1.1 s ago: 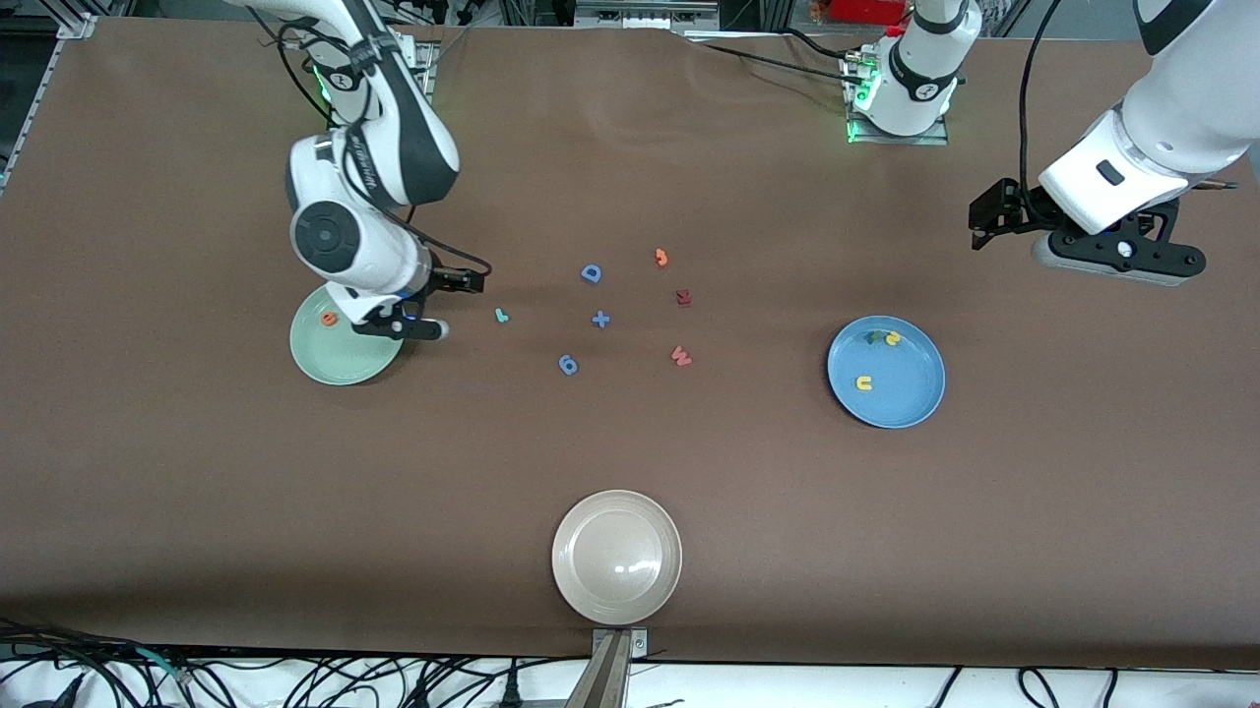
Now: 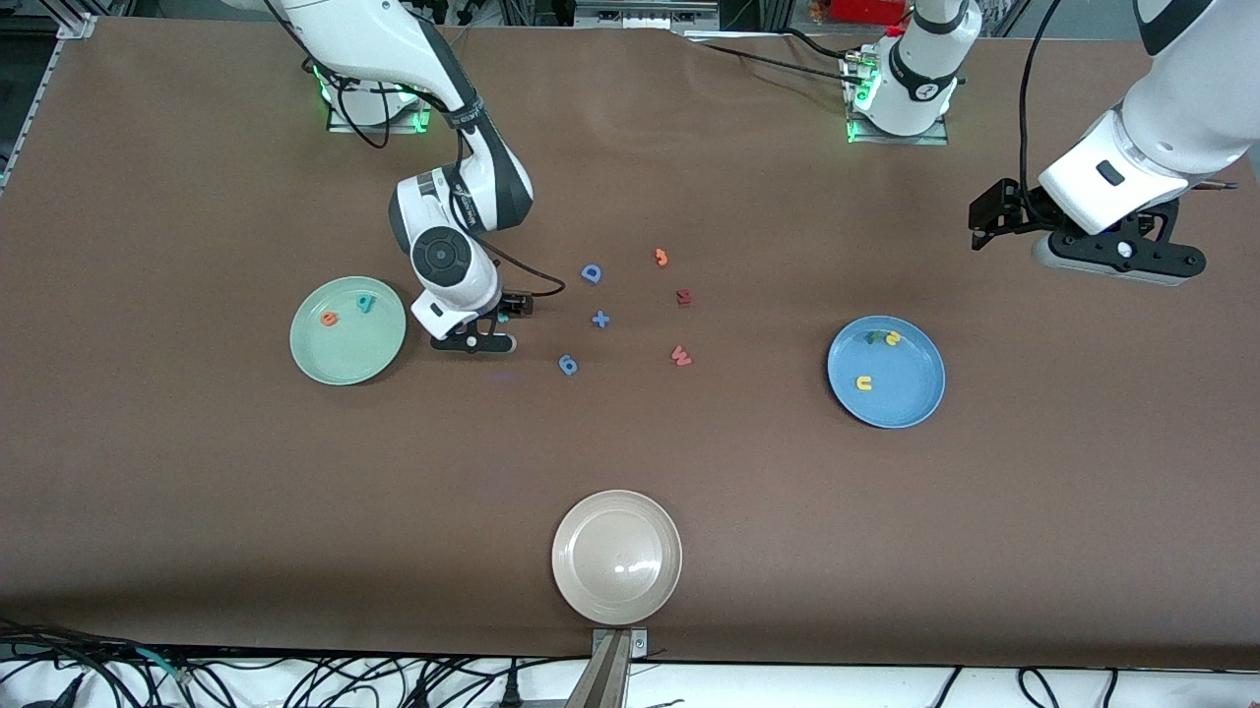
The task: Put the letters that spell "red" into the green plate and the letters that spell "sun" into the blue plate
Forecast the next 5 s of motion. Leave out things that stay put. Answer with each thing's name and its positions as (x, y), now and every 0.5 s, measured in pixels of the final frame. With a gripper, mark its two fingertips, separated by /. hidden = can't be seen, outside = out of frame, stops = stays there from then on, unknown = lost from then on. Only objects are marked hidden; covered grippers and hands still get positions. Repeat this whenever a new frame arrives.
small teal letter r: (500, 315) (500, 315) (500, 315) (500, 315) hidden hidden hidden hidden hidden hidden (368, 350)
robot's right gripper: (472, 310)/(516, 311) (484, 315)/(508, 316) (488, 316)/(505, 316) (492, 316)/(501, 316) (478, 314)/(488, 315) (388, 305)/(399, 306) (320, 329)/(330, 330) (344, 343)/(354, 344) (353, 343)/(366, 344) (333, 343)/(379, 347) (288, 332)/(342, 337)

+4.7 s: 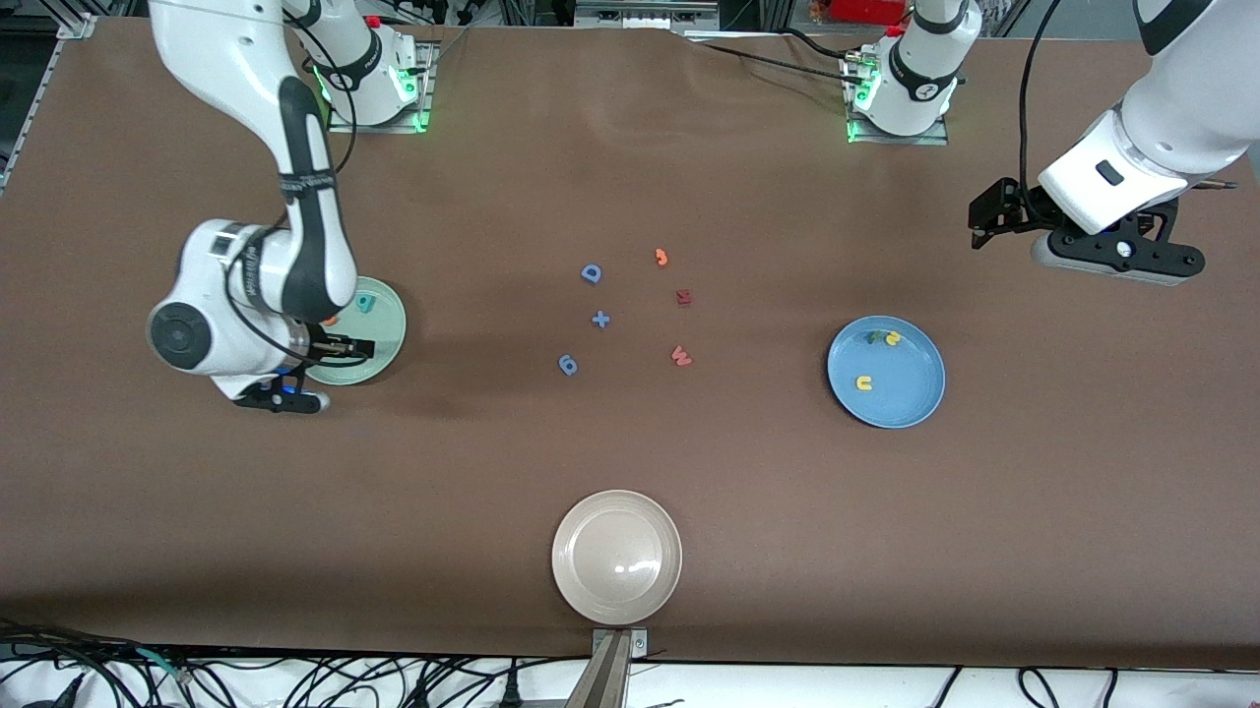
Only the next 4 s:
robot's right gripper: (315, 342)/(366, 348) (250, 325)/(308, 332) (171, 292)/(238, 299) (121, 241)/(185, 240) (55, 249)/(131, 250) (19, 250)/(101, 253) (34, 247)/(116, 258) stops

